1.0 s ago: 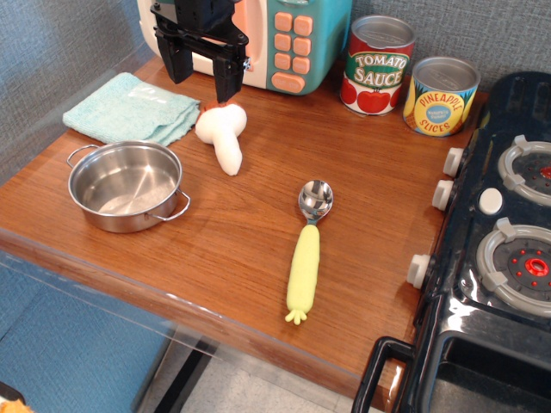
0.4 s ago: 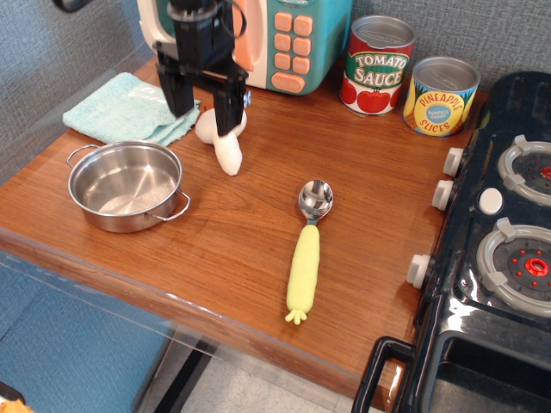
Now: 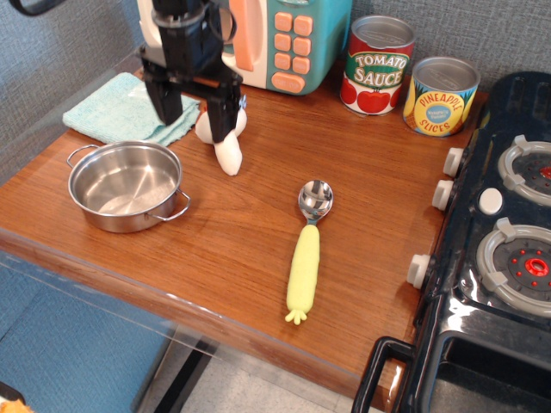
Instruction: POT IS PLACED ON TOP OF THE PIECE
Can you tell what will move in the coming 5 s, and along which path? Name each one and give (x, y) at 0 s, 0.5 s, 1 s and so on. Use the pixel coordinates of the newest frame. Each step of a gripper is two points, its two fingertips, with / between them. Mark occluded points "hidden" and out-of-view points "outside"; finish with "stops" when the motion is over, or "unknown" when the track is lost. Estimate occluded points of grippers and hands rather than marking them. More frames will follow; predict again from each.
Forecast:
small steel pot: (127, 186) (127, 186) (127, 186) (127, 186) (126, 169) (116, 163) (126, 128) (139, 91) (143, 77) (138, 86) (135, 91)
black robot gripper: (170, 122)/(220, 141) (155, 140)/(207, 159) (139, 157)/(195, 176) (152, 177)/(197, 192) (164, 182)/(182, 188) (157, 166)/(174, 173) (164, 126)/(180, 133) (174, 87)/(188, 93) (177, 73)/(192, 79) (171, 82)/(186, 87) (167, 87)/(182, 92)

